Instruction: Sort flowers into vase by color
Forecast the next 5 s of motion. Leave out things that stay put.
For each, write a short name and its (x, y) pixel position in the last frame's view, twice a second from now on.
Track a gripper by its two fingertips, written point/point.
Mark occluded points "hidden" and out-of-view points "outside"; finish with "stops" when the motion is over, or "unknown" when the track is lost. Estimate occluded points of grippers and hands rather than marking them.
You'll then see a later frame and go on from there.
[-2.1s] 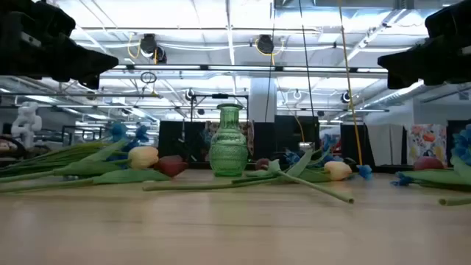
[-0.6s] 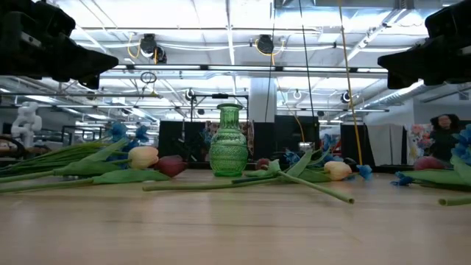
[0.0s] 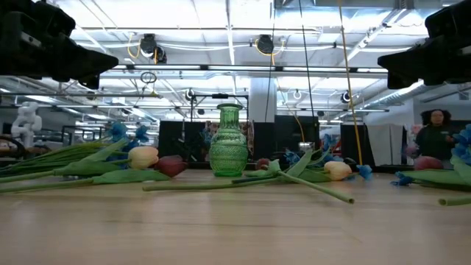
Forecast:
robot's left gripper: (116, 63)/(115, 63) (116, 63)/(115, 62) (116, 63)/(115, 63) (116, 63)/(115, 63) (116, 63)/(115, 62) (116, 63)/(115, 62) (116, 63)/(115, 62) (112, 15)/(112, 15) outside outside outside
robot's right gripper: (378, 62)/(378, 62) (378, 62)/(378, 62) (378, 62)/(378, 62) (378, 62)/(378, 62) (378, 62)/(378, 62) (378, 62)/(378, 62) (378, 62)/(378, 62) (378, 62)/(378, 62) (379, 62)/(379, 62) (379, 60)/(379, 60) (384, 22)/(384, 22)

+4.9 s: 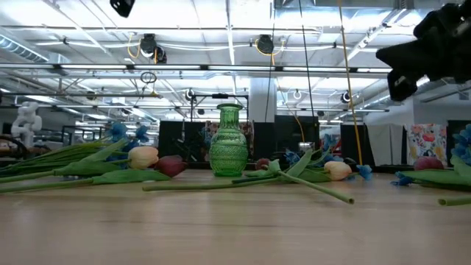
robot's left gripper: outside outside (158, 1)/(158, 0) (162, 16)/(161, 15) (176, 30)/(175, 29) (176, 41)/(176, 40) (200, 69)/(200, 68) (176, 109)/(176, 108) (116, 99)/(116, 98) (67, 129)/(75, 121) (64, 169)/(73, 168)
robot's right gripper: (376, 49)/(376, 49) outside (321, 21)/(321, 21) (315, 33)/(315, 33) (310, 48)/(310, 48) (309, 41)/(309, 41) (291, 24)/(291, 24) (292, 28)/(292, 28) (295, 36)/(295, 36) (300, 28)/(300, 28) (303, 25)/(303, 25)

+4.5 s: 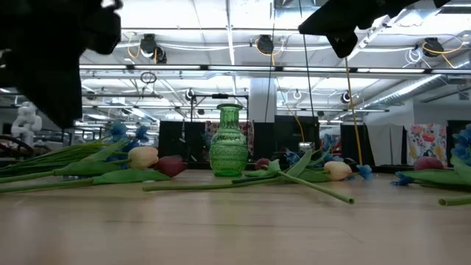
cream tulip: (87, 162) (86, 163) (85, 164) (84, 164) (87, 163) (87, 117) (61, 19) hidden (273, 8) (274, 13) hidden
dark red tulip: (103, 176) (103, 176) (103, 176) (103, 176) (106, 176) (113, 176) stops
blue flower sprig with thin leaves: (80, 152) (78, 152) (76, 152) (75, 153) (79, 153) (90, 155) stops
robot's left gripper: (67, 129)/(75, 121) (64, 169)/(73, 168) (56, 162)/(67, 161) (53, 169)/(63, 171) (76, 175)/(80, 176) (94, 116)/(95, 116) outside outside outside outside outside
robot's right gripper: (300, 28)/(300, 28) (303, 25)/(303, 25) (303, 25)/(303, 25) (303, 25)/(303, 25) (303, 25)/(303, 25) (304, 25)/(304, 25) outside outside outside outside outside

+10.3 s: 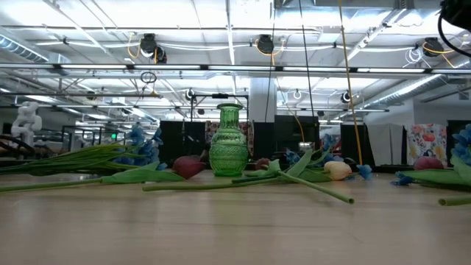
cream tulip: (456, 201) (456, 201) (456, 201) (456, 201) (456, 201) (450, 200) (431, 186) hidden (425, 6) hidden hidden
robot's left gripper: outside outside outside (470, 99)/outside (465, 163)/outside outside (467, 197)/(470, 198) (427, 78)/(429, 76) outside outside outside

